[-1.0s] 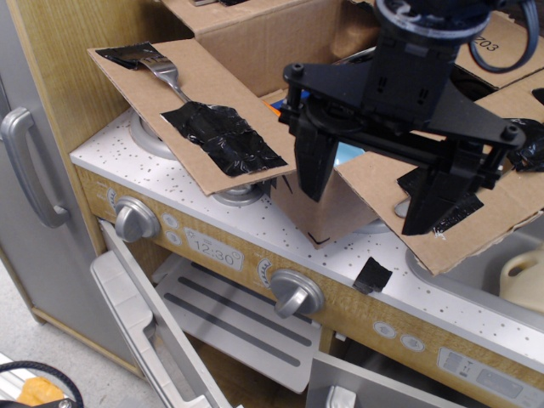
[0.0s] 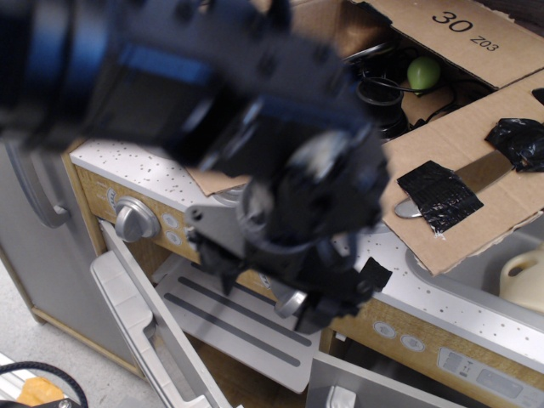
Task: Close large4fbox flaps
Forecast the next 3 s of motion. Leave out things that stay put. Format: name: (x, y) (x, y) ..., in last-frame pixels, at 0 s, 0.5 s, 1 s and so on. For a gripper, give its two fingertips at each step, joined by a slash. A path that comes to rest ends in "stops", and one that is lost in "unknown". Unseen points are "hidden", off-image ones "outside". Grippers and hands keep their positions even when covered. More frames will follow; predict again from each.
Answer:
cardboard box flap with taped fork: (201, 111) (200, 106) (199, 97) (222, 69) (251, 55) (285, 66) (313, 86)
black robot gripper: (227, 294)/(303, 331) (193, 261)/(261, 302) (173, 205)/(237, 249) (213, 145)/(271, 197) (259, 94)/(311, 152) (303, 100)/(351, 149) (337, 127)/(386, 167)

